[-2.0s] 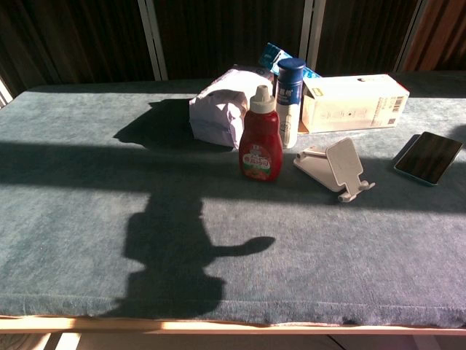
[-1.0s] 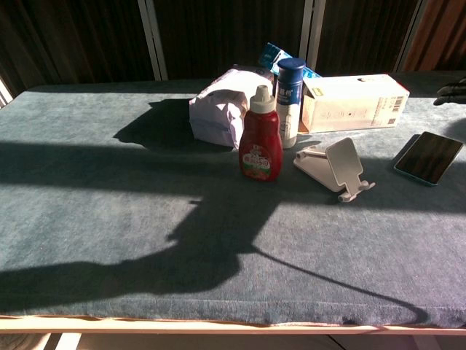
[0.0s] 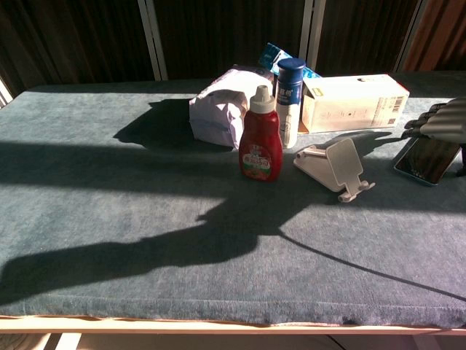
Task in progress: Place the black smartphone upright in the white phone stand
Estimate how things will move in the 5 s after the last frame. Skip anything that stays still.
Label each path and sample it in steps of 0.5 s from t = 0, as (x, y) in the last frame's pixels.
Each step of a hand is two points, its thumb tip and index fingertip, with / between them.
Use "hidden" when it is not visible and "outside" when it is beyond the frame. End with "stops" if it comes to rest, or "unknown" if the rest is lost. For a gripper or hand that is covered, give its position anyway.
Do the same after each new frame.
black smartphone: (429, 158) (435, 161) (444, 173) (449, 180) (452, 182) (454, 184) (456, 185) (456, 186) (456, 186) (450, 170) (437, 135)
grey and black robot hand: (457, 174)/(402, 137) (465, 175)/(423, 143) (465, 185)/(438, 157) (465, 191)/(444, 164) (465, 193)/(445, 167) (465, 195)/(446, 168) (465, 197)/(447, 170) (465, 198)/(448, 171) (465, 197)/(451, 168) (465, 179)/(450, 149) (465, 137)/(428, 108)

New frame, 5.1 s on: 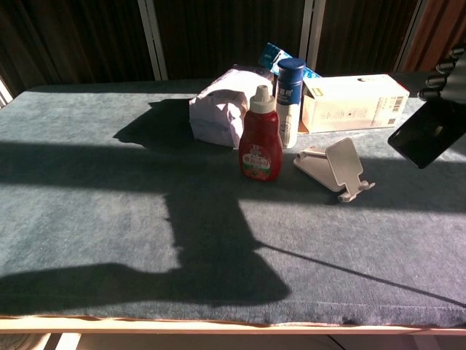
black smartphone: (435, 127) (387, 104) (361, 112) (350, 126) (355, 132) (354, 138) (348, 134) (338, 138) (342, 144) stops
grey and black robot hand: (465, 128)/(422, 98) (414, 95)/(363, 86) (383, 100)/(335, 104) (370, 114)/(324, 121) (376, 120)/(331, 128) (375, 125)/(329, 134) (366, 121)/(323, 131) (353, 122)/(314, 132) (357, 129)/(318, 139) (362, 128)/(306, 141) (363, 128)/(283, 150)

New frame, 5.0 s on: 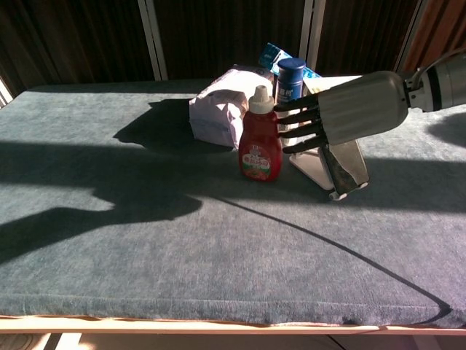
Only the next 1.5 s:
grey and black robot hand: (363, 128)/(283, 150) (361, 130)/(290, 110) (374, 139)/(331, 20) outside

